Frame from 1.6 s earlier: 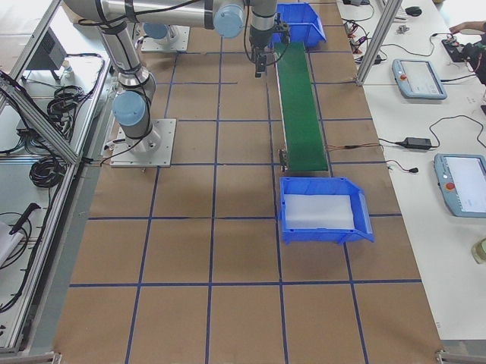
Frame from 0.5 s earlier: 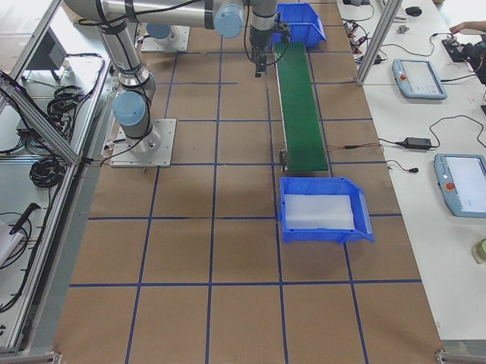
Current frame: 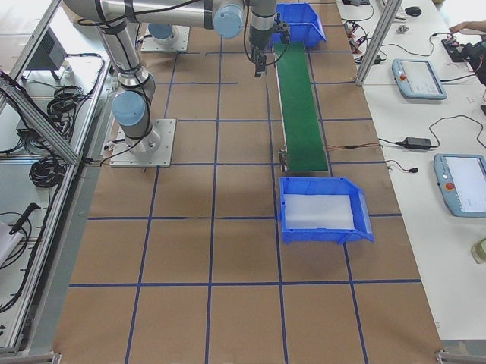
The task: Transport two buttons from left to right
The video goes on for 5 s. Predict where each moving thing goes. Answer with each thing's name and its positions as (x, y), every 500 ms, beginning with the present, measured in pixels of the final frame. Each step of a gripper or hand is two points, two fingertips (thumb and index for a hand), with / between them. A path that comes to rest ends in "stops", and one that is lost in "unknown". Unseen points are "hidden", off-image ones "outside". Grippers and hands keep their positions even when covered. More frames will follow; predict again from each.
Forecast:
robot's left gripper: outside/(287, 1) (297, 3)/(298, 13) (299, 9)/(298, 19) (298, 13)/(296, 23) (297, 18)/(295, 27) stops
robot's right gripper: (254, 61)/(258, 77) (258, 59)/(262, 74) (264, 58)/(268, 73) stops

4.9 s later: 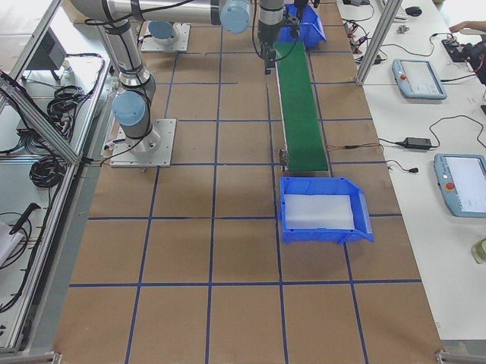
robot's left gripper: (298, 21)/(296, 30) (297, 23)/(295, 31) (296, 23)/(295, 31) (298, 21)/(297, 25) (295, 2)/(295, 7) outside (292, 11)/(292, 16) (292, 34)/(292, 39) (291, 37)/(292, 43) (295, 24)/(297, 35) (304, 4)/(305, 14)

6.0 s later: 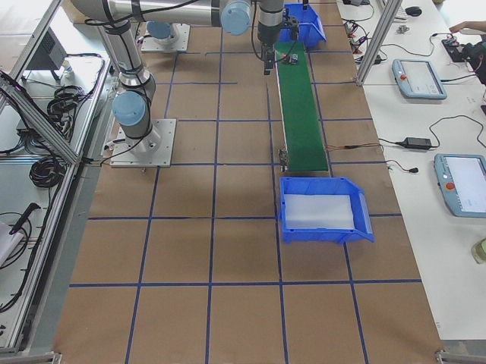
red-capped push button: (290, 59) (290, 61) (290, 62) (291, 64) (291, 66) (291, 68) (291, 69) (291, 70) (292, 72) (292, 74) (293, 76)
robot's left gripper: outside/(304, 10) outside/(303, 5) outside/(305, 6) outside/(307, 4) outside/(306, 4) outside/(307, 2) (295, 4)/(311, 5) (296, 12)/(313, 11) (299, 16)/(315, 15) (298, 18)/(314, 18) (296, 21)/(312, 21)
robot's right gripper: (264, 59)/(266, 74) (264, 59)/(266, 75) (263, 61)/(265, 76) (262, 63)/(264, 78) (262, 64)/(265, 79) (262, 64)/(264, 79) (262, 64)/(264, 79) (262, 64)/(264, 79) (262, 64)/(264, 79) (266, 67)/(269, 82) (281, 75)/(283, 90)

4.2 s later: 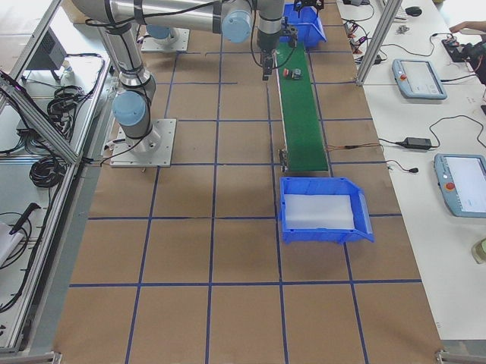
red-capped push button: (292, 74) (293, 75) (293, 77) (293, 79) (294, 81) (294, 84) (295, 86) (299, 105) (303, 125) (303, 149) (298, 178)
robot's left gripper: (299, 17)/(315, 17) (297, 20)/(313, 20) (297, 20)/(313, 20) (298, 23)/(314, 23) (297, 28)/(313, 28) (298, 30)/(313, 31) (298, 31)/(313, 32) stops
robot's right gripper: (263, 65)/(265, 80) (273, 71)/(275, 86) (287, 74)/(290, 90) (294, 69)/(296, 83) (300, 71)/(302, 83) (303, 75)/(305, 87) (303, 83)/(305, 88) (311, 92)/(313, 97) (316, 114)/(320, 120) (312, 145)/(317, 151) (307, 179)/(312, 187)

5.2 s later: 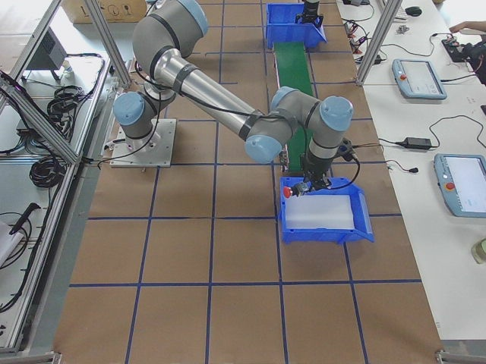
red-capped push button: (296, 190) (299, 197) (303, 204) (305, 210) (306, 211) (306, 212) stops
yellow-capped push button: hidden hidden hidden hidden hidden (298, 46) (297, 51) (296, 56) (296, 59) (297, 61) hidden
robot's left gripper: (299, 32)/(312, 33) (301, 24)/(314, 24) outside (294, 3)/(309, 1) (293, 28)/(307, 27) (291, 44)/(305, 44) (289, 49)/(304, 50) (290, 44)/(308, 44) (297, 28)/(315, 27) (299, 4)/(316, 4) outside
robot's right gripper: (309, 188)/(314, 196) (313, 199)/(318, 206) (314, 200)/(319, 208) (315, 202)/(320, 209) (316, 205)/(320, 212) (315, 205)/(320, 212) (315, 205)/(320, 212) (316, 204)/(322, 212) (323, 188)/(329, 196) (330, 145)/(339, 152) (323, 108)/(333, 120)

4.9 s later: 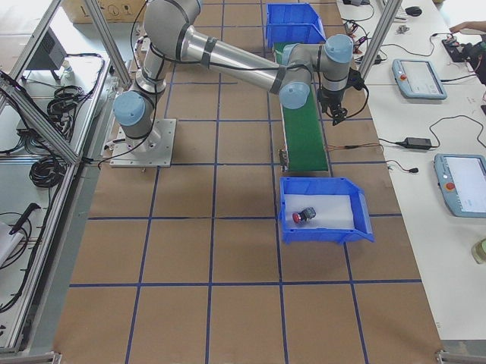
yellow-capped push button: hidden hidden hidden hidden (298, 71) (299, 73) (300, 74) (300, 76) (300, 79) (302, 81) (310, 92)
human hand: (456, 33)/(450, 32) outside outside outside outside outside outside outside (462, 25)/(455, 29) (458, 31)/(452, 33) (456, 33)/(451, 34)
robot's left gripper: outside outside outside outside outside outside outside outside outside outside outside/(285, 9)
robot's right gripper: (325, 111)/(334, 123) (316, 94)/(321, 107) (307, 87)/(312, 101) (302, 70)/(307, 85) (300, 64)/(302, 79) (297, 64)/(298, 78) (294, 68)/(295, 80) (294, 68)/(295, 80) (294, 71)/(295, 82) (297, 76)/(298, 82) (305, 87)/(306, 93)

